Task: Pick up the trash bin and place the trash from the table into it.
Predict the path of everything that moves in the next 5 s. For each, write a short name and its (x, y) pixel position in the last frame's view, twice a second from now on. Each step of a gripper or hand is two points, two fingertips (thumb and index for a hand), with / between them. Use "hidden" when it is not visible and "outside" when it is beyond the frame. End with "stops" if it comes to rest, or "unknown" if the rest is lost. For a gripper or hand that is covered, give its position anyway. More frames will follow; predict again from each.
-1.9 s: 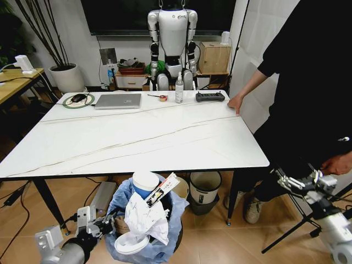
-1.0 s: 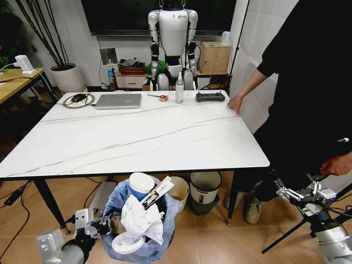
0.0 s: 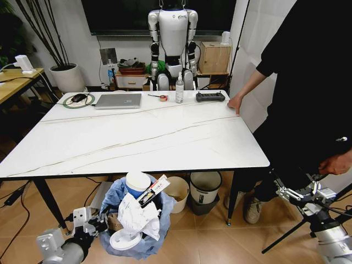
trash bin with blue liner: (136, 217) (136, 217) (136, 218) (135, 219) (133, 220) (131, 222) (129, 224) (127, 224) (127, 223) stops
human hand on the left: (238, 115)/(228, 106) (238, 114)/(228, 105) (239, 111)/(229, 102) (240, 108)/(230, 99) (241, 105)/(230, 96) (242, 102)/(231, 93) (243, 99)/(232, 90) (244, 95)/(233, 87) (245, 92)/(234, 83) (246, 88)/(235, 80) (248, 84)/(236, 76)
human hand on the right: (320, 166)/(321, 173) (320, 167)/(322, 172) (324, 165)/(325, 170) (327, 162)/(328, 167) (331, 159)/(332, 164) (335, 156)/(336, 162) (338, 153)/(340, 159) (342, 150)/(344, 156) (345, 146)/(347, 153) (348, 144)/(350, 151) outside
robot's left gripper: (109, 207)/(109, 207) (108, 208)/(108, 208) (108, 208)/(108, 208) (107, 210)/(107, 210) (107, 212)/(107, 212) (105, 213)/(105, 213) (102, 216)/(102, 216) (101, 217)/(101, 217) stops

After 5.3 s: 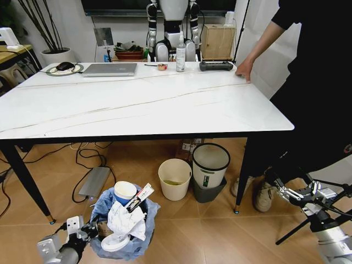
trash bin with blue liner: (124, 223) (123, 223) (122, 222) (121, 221) (121, 221) (121, 221) (120, 221) (120, 221) (120, 221) (119, 220) (117, 218)
human hand on the left: (249, 82)/(236, 74) (250, 78)/(237, 69) (252, 74)/(238, 66) (253, 70)/(239, 62) (254, 66)/(240, 58) (256, 61)/(241, 54) (257, 57)/(242, 50) (259, 52)/(243, 45) (260, 49)/(244, 43) stops

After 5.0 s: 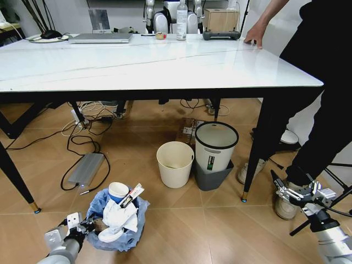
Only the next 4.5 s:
human hand on the left: (260, 48)/(244, 42) (260, 49)/(244, 42) (260, 49)/(244, 42) (260, 49)/(244, 42) (260, 49)/(244, 42) (260, 49)/(244, 42) (260, 49)/(244, 42) (260, 49)/(244, 42) (260, 49)/(247, 43) (265, 50)/(257, 46)
robot's left gripper: (93, 214)/(93, 214) (92, 214)/(93, 214) (92, 215)/(92, 215) (92, 216)/(92, 216) (91, 217)/(92, 217) (89, 218)/(94, 217) (85, 220)/(93, 216) (82, 218)/(92, 214) (78, 217)/(94, 212) (74, 213)/(97, 208)

